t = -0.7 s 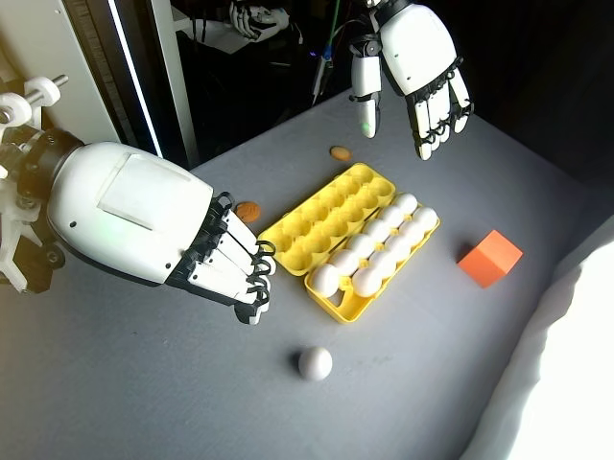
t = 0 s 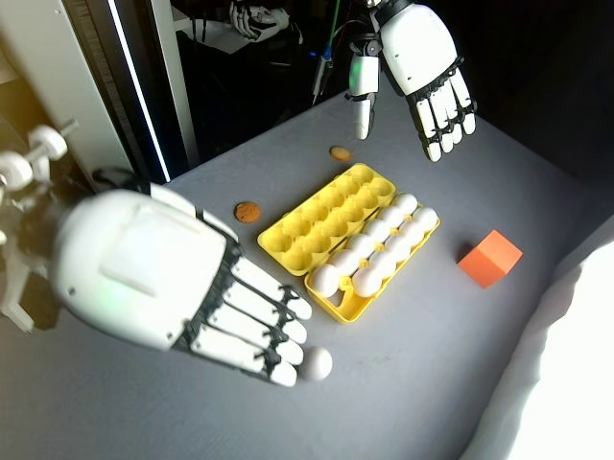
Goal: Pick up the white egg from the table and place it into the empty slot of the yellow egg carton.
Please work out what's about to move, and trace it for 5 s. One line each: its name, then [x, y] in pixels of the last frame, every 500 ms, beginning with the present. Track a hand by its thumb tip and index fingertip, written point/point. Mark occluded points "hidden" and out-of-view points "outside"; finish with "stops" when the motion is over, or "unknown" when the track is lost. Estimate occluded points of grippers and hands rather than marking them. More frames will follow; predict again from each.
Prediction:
left robot hand: [236, 241]/[310, 313] [273, 291]/[344, 342] [301, 328]/[372, 364] [313, 344]/[384, 375] [306, 349]/[371, 379] [304, 352]/[356, 377] [304, 354]/[341, 370] [304, 354]/[335, 367] [304, 355]/[330, 366] [317, 341]/[344, 352] [336, 320]/[364, 331]

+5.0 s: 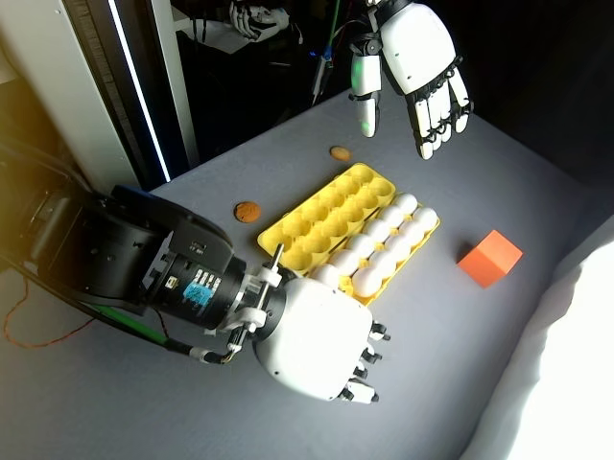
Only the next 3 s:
left robot hand: [336, 320]/[364, 331] [337, 297]/[364, 306] [338, 292]/[369, 301] [333, 296]/[372, 307] [322, 303]/[370, 318] [312, 311]/[366, 331] [211, 321]/[275, 364]

